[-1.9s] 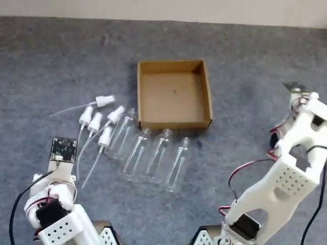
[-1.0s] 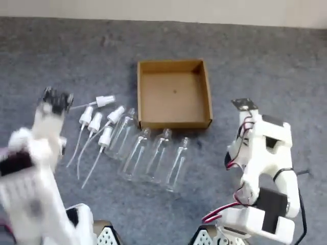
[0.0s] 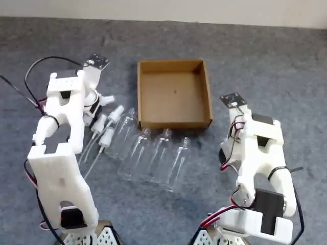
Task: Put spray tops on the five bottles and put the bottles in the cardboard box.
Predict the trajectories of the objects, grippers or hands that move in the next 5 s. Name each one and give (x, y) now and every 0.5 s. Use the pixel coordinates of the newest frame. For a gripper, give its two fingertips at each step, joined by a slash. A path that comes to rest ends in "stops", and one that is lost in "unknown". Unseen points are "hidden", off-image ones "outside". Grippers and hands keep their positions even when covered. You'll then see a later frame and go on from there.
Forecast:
white spray top: (87, 128) hidden hidden hidden hidden hidden hidden hidden hidden hidden (82, 145)
left gripper: (84, 117)/(92, 121) (64, 108)/(71, 111) (69, 121)/(77, 124) (74, 134)/(82, 136) (78, 142)/(86, 144) (78, 142)/(86, 144) (78, 143)/(86, 145) (78, 143)/(86, 145) (78, 143)/(86, 145) (77, 140)/(86, 142) (75, 124)/(84, 125)
right gripper: (232, 163)/(249, 156) (235, 164)/(250, 158) (240, 161)/(255, 156) (245, 158)/(261, 154) (250, 155)/(265, 153) (254, 155)/(270, 154) (259, 154)/(274, 154) (260, 149)/(275, 149) (260, 142)/(276, 142) (253, 144)/(271, 143) (239, 124)/(258, 122)

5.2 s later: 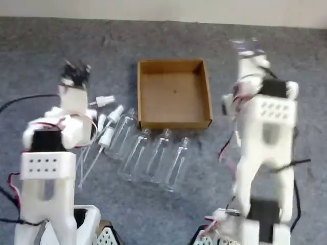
white spray top: (82, 145) (73, 94) (68, 99) (89, 107) (114, 116) (126, 120) (129, 121) (132, 117) (136, 107) (140, 104) (137, 110)
clear plastic bottle: hidden (160, 129) (139, 149) (135, 152) (140, 148) (143, 146) (145, 147) (147, 145) (150, 139) (154, 134) (147, 140)
left gripper: (74, 117)/(83, 118) (51, 72)/(66, 68) (42, 92)/(58, 83) (67, 98)/(83, 91) (97, 108)/(112, 104) (112, 114)/(127, 111) (116, 116)/(131, 114) (121, 117)/(135, 117) (123, 117)/(137, 119) (104, 110)/(120, 110) (97, 96)/(113, 94)
right gripper: (234, 116)/(252, 113) (145, 133)/(165, 120) (128, 159)/(144, 142) (125, 163)/(141, 145) (125, 156)/(145, 140) (126, 152)/(148, 137) (129, 152)/(150, 138) (131, 150)/(153, 136) (135, 142)/(157, 129) (136, 133)/(159, 121) (130, 136)/(154, 125)

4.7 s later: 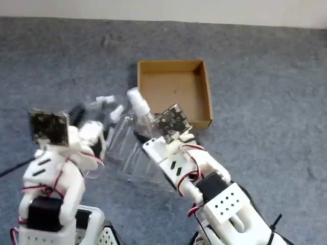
white spray top: (140, 104) (134, 113) (136, 114) (135, 100) (135, 85) (139, 82) (145, 57) (149, 45) (149, 50) (151, 53) hidden
clear plastic bottle: (153, 134) (143, 144) (143, 144) (141, 130) (140, 116) (142, 112) (147, 83) (149, 67) (149, 72) (150, 74) (151, 74)
left gripper: (88, 104)/(104, 102) (104, 90)/(120, 89) (103, 101)/(120, 101) (108, 106)/(128, 114) (112, 110)/(137, 128) (114, 113)/(143, 136) (98, 116)/(115, 124) (88, 117)/(98, 117) stops
right gripper: (134, 132)/(158, 121) (127, 139)/(151, 128) (127, 139)/(151, 128) (124, 124)/(149, 114) (121, 109)/(147, 100) (122, 103)/(149, 95) (131, 72)/(155, 67) (137, 55)/(158, 52) (137, 60)/(158, 57) (139, 62)/(161, 59) (138, 63)/(165, 59)

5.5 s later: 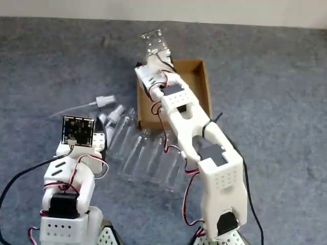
white spray top: (95, 103) (95, 103) (95, 103) (95, 103) (95, 103) (95, 103) (95, 103) (95, 103) (95, 103) (94, 103) (87, 104)
clear plastic bottle: (178, 166) (178, 166) (178, 166) (178, 166) (178, 166) (178, 166) (213, 164) (248, 165) (259, 168) stops
left gripper: (88, 117)/(98, 117) (88, 117)/(98, 117) (88, 117)/(99, 117) (89, 116)/(99, 115) (89, 116)/(99, 115) (89, 116)/(99, 115) (89, 116)/(99, 115) (83, 118)/(95, 119) (73, 100)/(87, 107) (89, 91)/(100, 102) (89, 94)/(96, 101)
right gripper: (137, 64)/(169, 58) (139, 56)/(170, 51) (147, 59)/(177, 53) (167, 96)/(195, 89) (170, 143)/(194, 136) (168, 160)/(189, 159) (204, 165)/(222, 164) (241, 169)/(257, 163) (251, 172)/(266, 164) stops

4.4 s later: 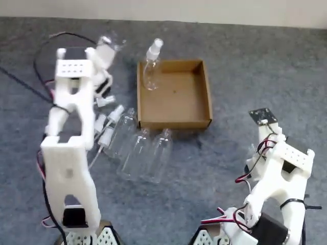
white spray top: (95, 103) (88, 103) (79, 111) hidden hidden hidden hidden hidden (101, 148) stops
left gripper: (89, 91)/(101, 102) (89, 94)/(97, 101) (82, 101)/(89, 107) (91, 124)/(99, 129) (100, 138)/(108, 142) (101, 139)/(109, 144) stops
right gripper: (251, 173)/(267, 165) (251, 173)/(267, 165) (250, 171)/(267, 166) (249, 162)/(266, 160) (248, 158)/(265, 157) (247, 161)/(264, 160) (248, 148)/(266, 148) (244, 135)/(263, 133) (238, 137)/(258, 135) (238, 137)/(258, 135) (239, 141)/(258, 139)

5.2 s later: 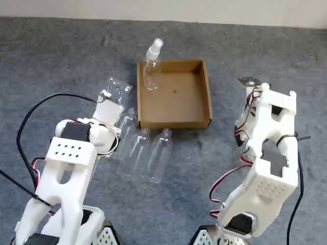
white spray top: (101, 148) (101, 148) (93, 119) (81, 97) (82, 97) (97, 101) (112, 115) (123, 117) (124, 113) (125, 111) (126, 113)
clear plastic bottle: hidden hidden hidden (148, 135) (139, 148) (139, 148) (138, 149) (139, 147) (137, 143) stops
left gripper: (101, 140)/(109, 145) (101, 140)/(109, 145) (88, 104)/(100, 106) (61, 82)/(79, 79) (51, 91)/(71, 84) (71, 94)/(89, 86) (93, 106)/(109, 103) (106, 113)/(118, 112) (93, 113)/(105, 110) (82, 93)/(98, 91) (95, 88)/(112, 87)
right gripper: (239, 144)/(258, 142) (240, 144)/(258, 143) (215, 120)/(235, 116) (136, 145)/(155, 129) (125, 157)/(145, 140) (125, 157)/(145, 140) (124, 157)/(144, 141) (122, 154)/(144, 140) (122, 147)/(146, 134) stops

